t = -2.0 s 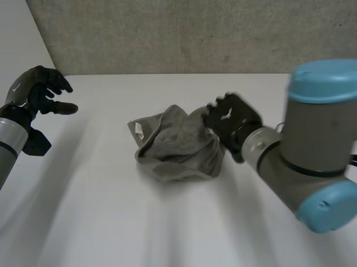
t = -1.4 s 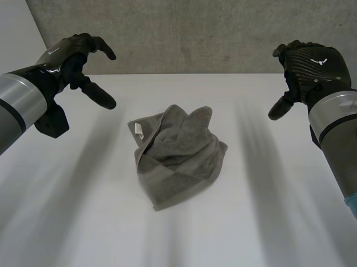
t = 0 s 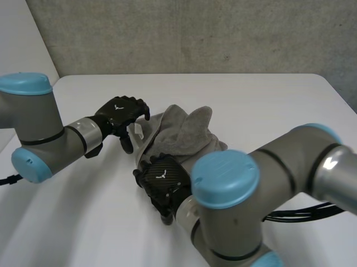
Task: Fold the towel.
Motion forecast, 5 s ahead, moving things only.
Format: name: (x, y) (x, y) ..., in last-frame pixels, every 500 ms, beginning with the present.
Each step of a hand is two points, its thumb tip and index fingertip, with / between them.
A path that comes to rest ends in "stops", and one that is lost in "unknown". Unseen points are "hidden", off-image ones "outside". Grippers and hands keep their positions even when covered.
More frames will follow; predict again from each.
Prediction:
gray towel: (177, 153) (186, 146) (196, 152) (205, 154) (204, 70) (167, 82) (173, 134) (172, 143) stops
left robot hand: (130, 152)/(147, 120) (143, 150)/(162, 121) (168, 148)/(185, 119) (163, 138)/(170, 129) (126, 18)/(129, 11) (99, 64)/(104, 49) (114, 162)/(121, 146) (116, 156)/(125, 123) (114, 167)/(129, 141) (98, 175)/(119, 150) (91, 181)/(119, 151)
right robot hand: (168, 223)/(137, 178) (178, 200)/(163, 170) (234, 194)/(220, 177) (276, 170)/(266, 150) (290, 16)/(280, 8) (249, 67)/(237, 47) (270, 142)/(258, 127) (273, 163)/(263, 148) (270, 169)/(260, 154) (270, 171)/(260, 156) (270, 173)/(260, 157)

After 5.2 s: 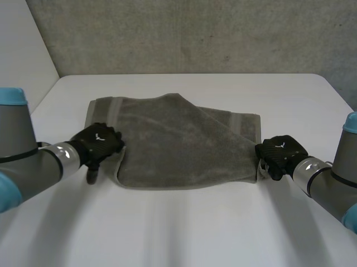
left robot hand: (91, 183)/(121, 149) (98, 185)/(131, 155) (71, 192)/(107, 157) (73, 187)/(100, 152) (80, 193)/(105, 156) (89, 191)/(109, 154) (91, 184)/(107, 153) (91, 176)/(103, 152) (90, 167)/(98, 151) (89, 161)/(94, 148) (90, 158)/(94, 147)
right robot hand: (270, 174)/(259, 158) (268, 176)/(257, 159) (266, 178)/(254, 162) (262, 182)/(249, 165) (262, 184)/(249, 167) (260, 185)/(247, 168) (272, 182)/(260, 159) (288, 178)/(276, 148) (303, 174)/(291, 137) (293, 192)/(281, 152) (283, 199)/(272, 167)

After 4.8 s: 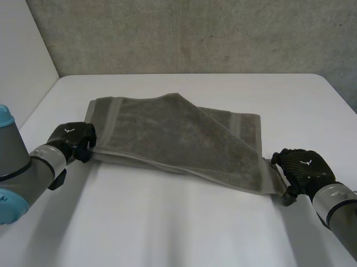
gray towel: (178, 141) (178, 139) (173, 112) (169, 103) (167, 63) (178, 133) (178, 139) (182, 148) stops
left robot hand: (88, 158)/(92, 146) (88, 151)/(92, 139) (63, 93)/(67, 79) (64, 58)/(68, 44) outside (66, 132)/(73, 121) (61, 119)/(68, 109) (91, 125)/(94, 108) (96, 122)/(99, 88) (79, 122)/(85, 83) (97, 152)/(93, 121)
right robot hand: (285, 204)/(273, 163) (284, 183)/(274, 158) (305, 89)/(299, 68) (293, 57)/(283, 43) outside (291, 143)/(277, 130) (311, 128)/(297, 114) (281, 126)/(270, 108) (279, 135)/(264, 99) (290, 145)/(272, 102) (287, 168)/(274, 136)

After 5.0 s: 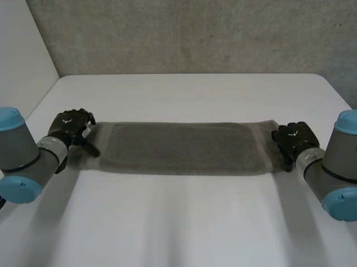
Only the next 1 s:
gray towel: (182, 148) (182, 148) (234, 154)
left robot hand: (98, 155)/(94, 124) (92, 161)/(94, 129) (85, 149)/(85, 113)
right robot hand: (287, 170)/(274, 139) (283, 162)/(273, 140) (349, 146)/(339, 127)

